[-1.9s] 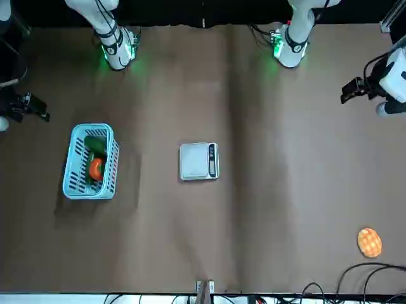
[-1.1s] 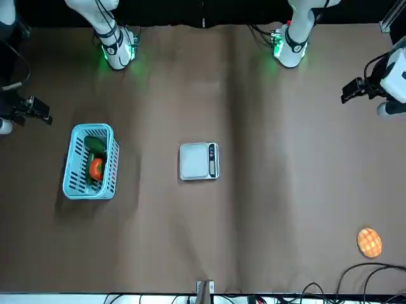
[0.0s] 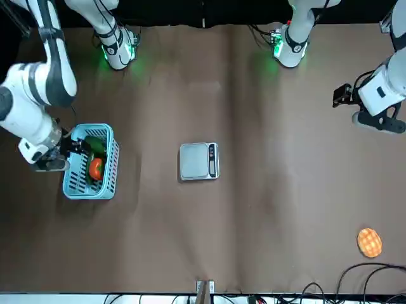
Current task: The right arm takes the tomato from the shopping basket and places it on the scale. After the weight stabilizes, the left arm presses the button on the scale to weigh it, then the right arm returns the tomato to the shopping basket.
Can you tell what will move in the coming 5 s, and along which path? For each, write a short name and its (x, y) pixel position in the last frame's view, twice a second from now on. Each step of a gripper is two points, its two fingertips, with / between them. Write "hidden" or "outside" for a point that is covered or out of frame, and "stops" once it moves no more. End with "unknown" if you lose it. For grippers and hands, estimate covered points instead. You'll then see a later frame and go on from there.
red tomato: (96, 169) (96, 169) (96, 169) (96, 169) (96, 169) (96, 170) (94, 168) (91, 161) (115, 158) (162, 160) (187, 157)
left gripper: (90, 149)/(87, 155) (98, 154)/(92, 161) (100, 158)/(91, 169) (100, 160)/(91, 174) (99, 161)/(91, 175) (99, 162)/(92, 175) (98, 162)/(90, 174) (96, 153)/(89, 166) (120, 149)/(113, 162) (166, 151)/(160, 164) (192, 149)/(185, 161)
right gripper: (334, 106)/(344, 104) (336, 103)/(354, 111) (339, 101)/(359, 119) (342, 99)/(360, 127) (343, 99)/(356, 131) (343, 101)/(350, 134) (342, 104)/(344, 138) (339, 107)/(339, 140) (337, 108)/(335, 141) (335, 110)/(332, 142) (333, 110)/(330, 142)

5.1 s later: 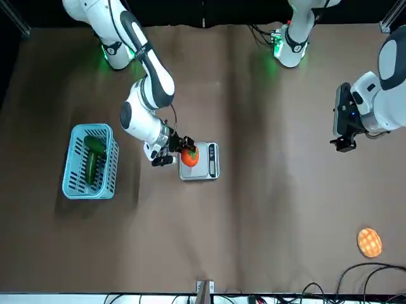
red tomato: (190, 156) (189, 159) (188, 160) (188, 161) (186, 161) stops
left gripper: (194, 149)/(188, 160) (193, 152)/(187, 163) (193, 154)/(186, 164) (192, 155)/(186, 165) (191, 155)/(183, 166) (177, 160)/(170, 168) (158, 167)/(152, 169) (114, 147)/(109, 148) (81, 135)/(76, 133) (66, 128)/(62, 126) (58, 121)/(54, 117)
right gripper: (333, 110)/(330, 142) (333, 110)/(330, 141) (333, 109)/(330, 141) (332, 109)/(329, 141) (331, 108)/(328, 141) (328, 108)/(324, 140) (323, 107)/(319, 138) (302, 106)/(296, 135) (282, 111)/(276, 139) (265, 120)/(262, 147) (248, 127)/(248, 152)

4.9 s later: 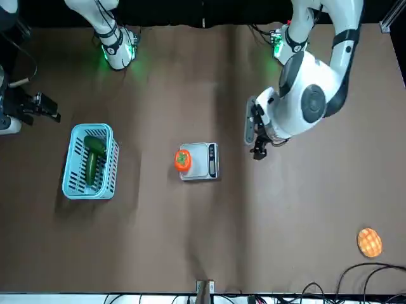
left gripper: (60, 120)/(56, 117) (54, 121)/(51, 117) (53, 122)/(50, 118) stops
right gripper: (251, 125)/(250, 151) (241, 131)/(243, 155) (233, 137)/(237, 158) (219, 142)/(225, 160) (210, 147)/(216, 163) (208, 148)/(213, 164) (207, 149)/(213, 164) (207, 149)/(212, 165) (206, 149)/(212, 164) (207, 149)/(212, 164) (218, 148)/(224, 167)

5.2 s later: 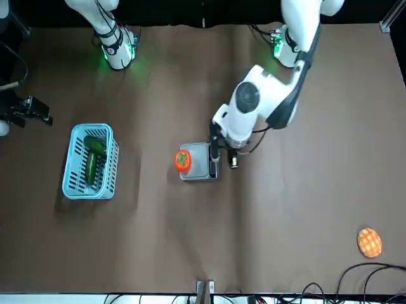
left gripper: (52, 124)/(49, 120) (52, 124)/(49, 120) (52, 125)/(49, 120) (52, 125)/(48, 121) (51, 126)/(48, 122) (84, 129)/(79, 129) (149, 146)/(142, 152) (167, 150)/(159, 159) (176, 156)/(170, 165) (182, 156)/(176, 166) (184, 155)/(178, 166)
right gripper: (224, 146)/(232, 168) (252, 135)/(262, 160) (280, 126)/(294, 148) (309, 117)/(325, 134) (337, 108)/(356, 120) (334, 112)/(343, 109) (339, 110)/(344, 106) (344, 104)/(348, 100) stops

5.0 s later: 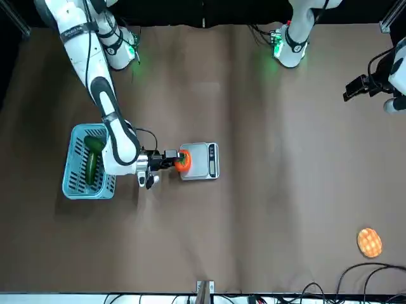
red tomato: (183, 161) (184, 162) (174, 168) (137, 161) (98, 164) (85, 166) (88, 166) (90, 166) (93, 165) (93, 165) (98, 167)
left gripper: (184, 155)/(178, 166) (186, 157)/(180, 166) (175, 163)/(170, 171) (140, 155)/(134, 164) (103, 157)/(96, 167) (91, 158)/(83, 170) (94, 158)/(85, 171) (96, 159)/(87, 171) (98, 159)/(89, 172) stops
right gripper: (344, 101)/(348, 98) (344, 101)/(348, 98) (345, 101)/(349, 98) (345, 102)/(349, 99) (345, 102)/(348, 99) (345, 102)/(349, 99) (346, 105)/(350, 101) (348, 107)/(351, 103) stops

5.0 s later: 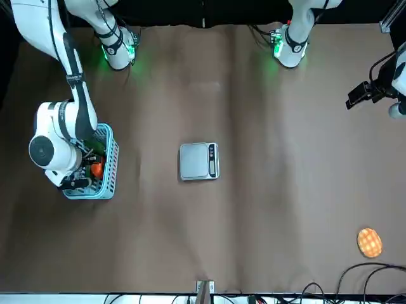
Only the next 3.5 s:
left gripper: (101, 160)/(88, 174) (84, 157)/(78, 164) (66, 138)/(62, 135) (57, 127)/(53, 123) (55, 125)/(52, 121) (54, 124)/(50, 119) stops

